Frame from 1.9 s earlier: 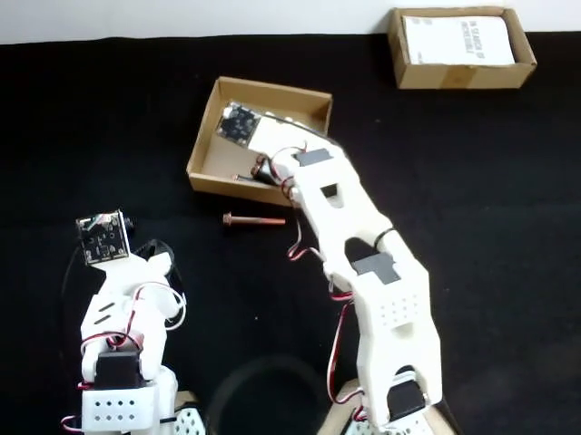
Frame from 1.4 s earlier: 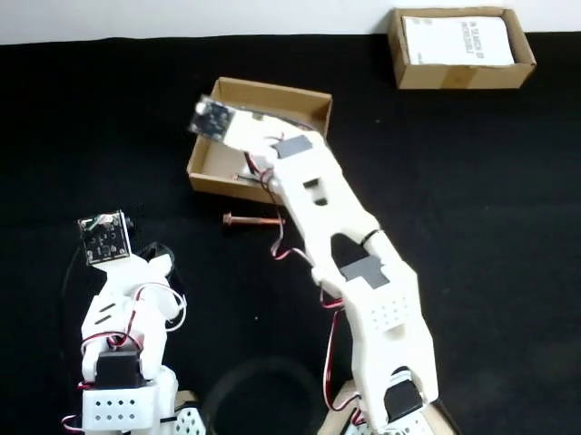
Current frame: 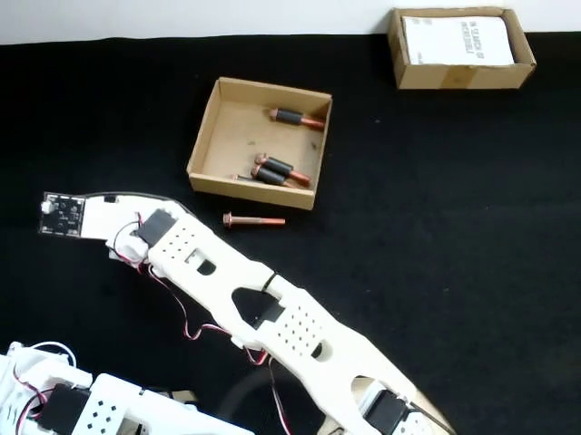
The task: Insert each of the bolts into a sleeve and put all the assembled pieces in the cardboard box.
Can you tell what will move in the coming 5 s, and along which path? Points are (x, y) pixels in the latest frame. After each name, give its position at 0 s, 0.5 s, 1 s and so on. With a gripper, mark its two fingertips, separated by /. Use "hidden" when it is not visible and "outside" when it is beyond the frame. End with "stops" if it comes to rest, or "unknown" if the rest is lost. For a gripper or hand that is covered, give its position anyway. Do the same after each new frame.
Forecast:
copper bolt: (253, 220) (253, 220) (253, 220) hidden (253, 220) (253, 220) (253, 220) (253, 220) (253, 219) (255, 210) (256, 205)
black sleeve: hidden hidden hidden hidden (233, 120) (357, 197) (441, 238) (476, 258) (482, 266) (479, 268) (478, 269)
left gripper: (14, 358)/(21, 354) (14, 358)/(21, 354) (14, 358)/(21, 354) (29, 350)/(36, 346) (70, 333)/(77, 329) (107, 268)/(116, 268) (145, 222)/(158, 225) (196, 208)/(208, 227) (230, 204)/(238, 230) (239, 197)/(251, 217) (241, 191)/(265, 206)
right gripper: (114, 245)/(125, 215) (117, 238)/(122, 219) (109, 214)/(115, 197) (127, 169)/(137, 151) (212, 128)/(242, 102) (339, 198)/(369, 189) (426, 235)/(452, 235) (461, 251)/(485, 255) (467, 259)/(491, 263) stops

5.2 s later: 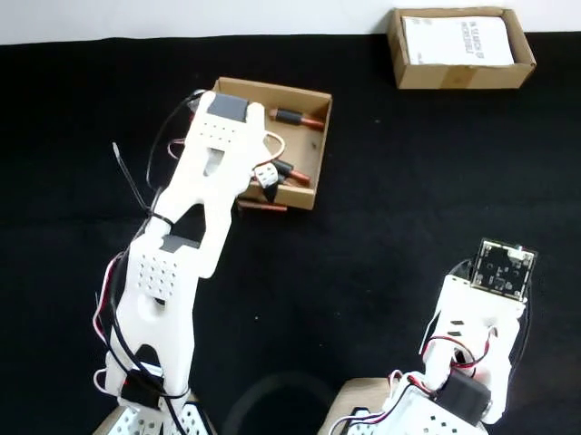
copper bolt: (256, 205) (248, 210) (239, 215) (228, 204) (270, 156) (255, 185) (288, 163) (300, 171) (301, 164) (306, 164) (313, 176)
black sleeve: (478, 269) (463, 270) (448, 272) (422, 267) (339, 263) (327, 259) (315, 237) (322, 220) (323, 222) (323, 217) (323, 213)
square open cardboard box: (261, 142) (261, 136) (261, 131) (261, 126) stops
copper bolt with black sleeve: (282, 169) (285, 159) (287, 149) (289, 141) (282, 150) (281, 152) hidden (281, 152) hidden hidden hidden
left gripper: (241, 189)/(271, 203) (233, 193)/(256, 200) (225, 196)/(241, 198) (214, 186)/(224, 182) (261, 130)/(276, 130) (244, 164)/(263, 170) (274, 136)/(295, 144) (285, 146)/(305, 152) (287, 140)/(307, 146) (291, 140)/(312, 145) (299, 152)/(320, 156)
right gripper: (464, 261)/(487, 265) (449, 262)/(472, 265) (433, 262)/(457, 265) (407, 264)/(432, 264) (325, 262)/(349, 253) (312, 257)/(335, 247) (300, 235)/(323, 223) (307, 217)/(331, 206) (308, 219)/(331, 209) (308, 214)/(331, 204) (309, 210)/(332, 199)

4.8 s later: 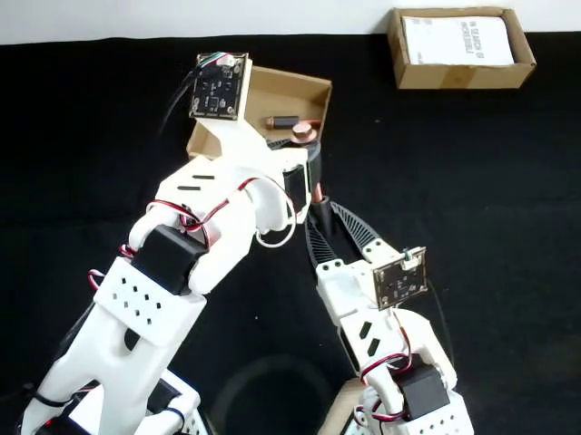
copper bolt: (310, 167) (318, 190) (319, 210) (340, 210) (331, 126) hidden hidden hidden (274, 149) stops
black sleeve: (323, 216) (323, 210) (320, 215) (339, 206) (331, 123) hidden hidden hidden hidden (267, 145) (267, 145)
left gripper: (295, 141)/(316, 146) (306, 167)/(326, 171) (304, 195)/(335, 215) (260, 217)/(305, 249) (142, 227)/(164, 237) (103, 248)/(115, 250) (99, 253)/(109, 254) (100, 252)/(111, 254) (111, 260)/(121, 261) (131, 282)/(141, 282) (145, 306)/(154, 306)
right gripper: (308, 213)/(331, 202) (310, 207)/(333, 195) (307, 210)/(331, 198) (323, 198)/(348, 189) (313, 117)/(340, 109) (271, 138)/(285, 125) (262, 155)/(272, 137) (260, 148)/(276, 127) (277, 190)/(296, 172) (329, 282)/(344, 274) (384, 257)/(396, 256)

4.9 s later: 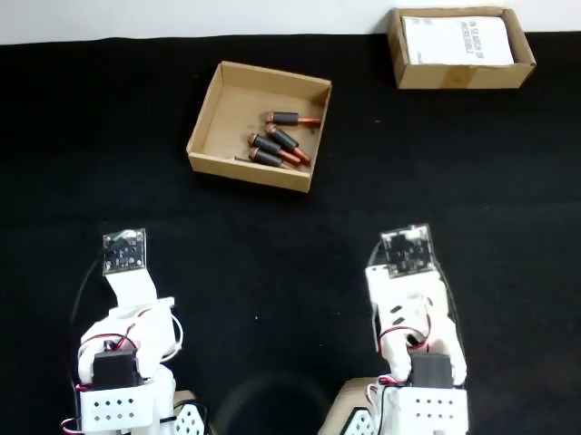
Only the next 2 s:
right gripper: (383, 245)/(396, 243) (388, 308)/(398, 306) (400, 311)/(410, 311) stops

